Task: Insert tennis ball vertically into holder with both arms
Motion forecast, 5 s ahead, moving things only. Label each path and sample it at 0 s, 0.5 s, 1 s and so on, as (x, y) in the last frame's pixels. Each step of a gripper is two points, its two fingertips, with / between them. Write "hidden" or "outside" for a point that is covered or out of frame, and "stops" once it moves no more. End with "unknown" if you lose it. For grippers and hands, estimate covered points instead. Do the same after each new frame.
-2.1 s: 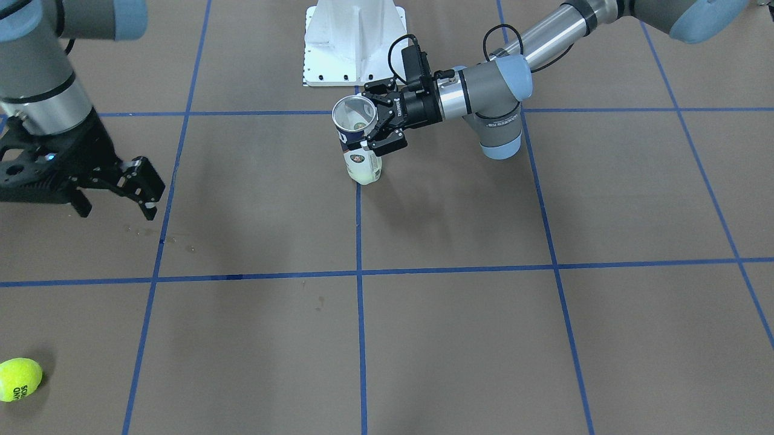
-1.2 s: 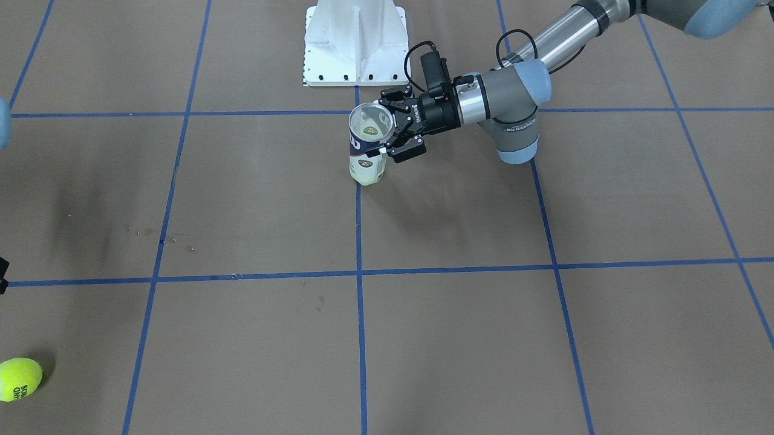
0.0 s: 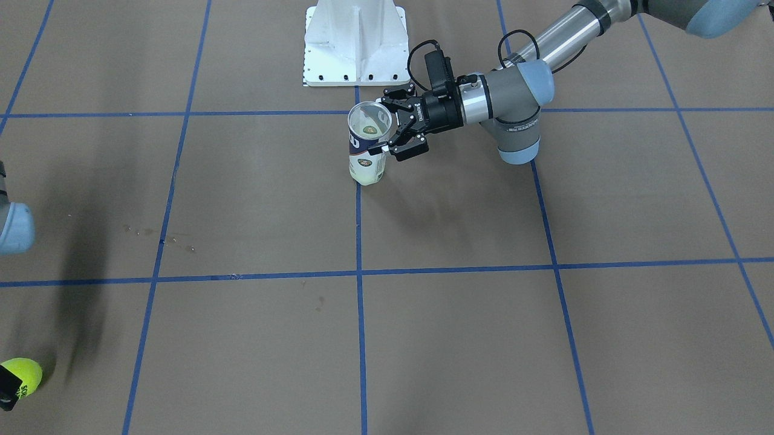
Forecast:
yellow tennis ball: (18, 379) (17, 380) (15, 380) (36, 364) (80, 331) (123, 297) (183, 245) (263, 171) (344, 96) hidden hidden
robot's right gripper: (16, 401)/outside (30, 389)/outside (38, 384)/outside (39, 383)/outside (25, 387)/outside (83, 347)/(50, 343) (217, 223)/(187, 220) (310, 133)/(281, 132) (360, 98)/(330, 99) (371, 90)/(341, 92) (378, 87)/(334, 90)

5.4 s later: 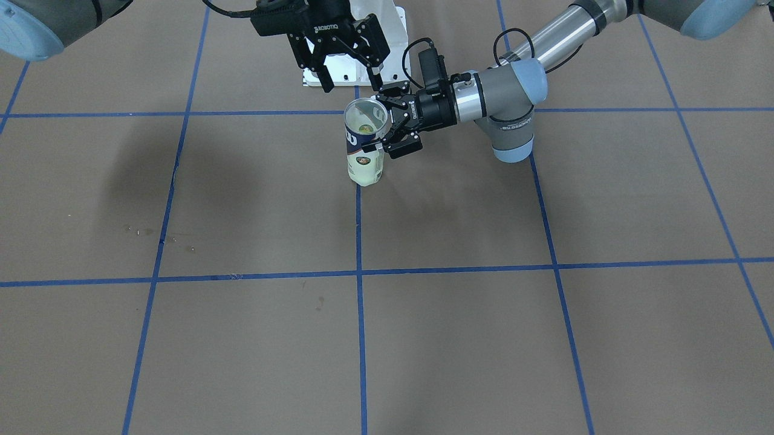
robot's left gripper: (363, 147)/(359, 112) (364, 146)/(360, 111) (365, 146)/(361, 111) (359, 130)/(355, 93) (348, 96)/(345, 57) (355, 96)/(348, 51) (429, 168)/(405, 119) (586, 228)/(546, 183) (678, 251)/(636, 217) (714, 257)/(674, 236) outside/(765, 281)
robot's right gripper: (377, 89)/(332, 91) (327, 117)/(278, 115) (196, 176)/(138, 173) (79, 220)/(11, 219) (37, 232)/outside outside outside outside outside stops

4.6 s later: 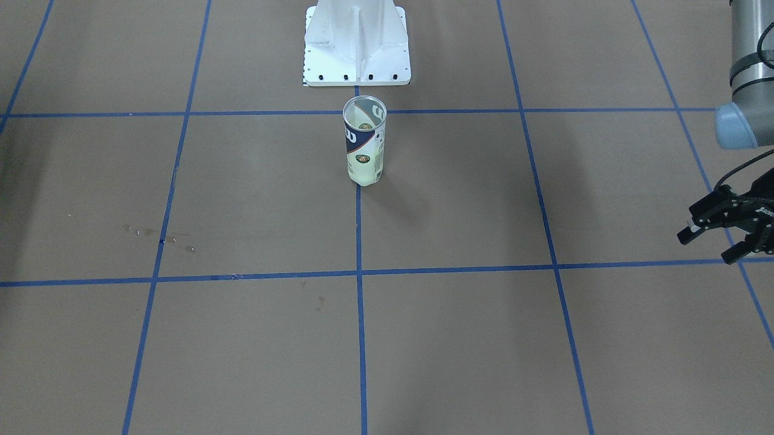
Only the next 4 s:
robot's left gripper: (719, 258)/(678, 239) outside/(773, 284) outside outside outside outside outside outside outside

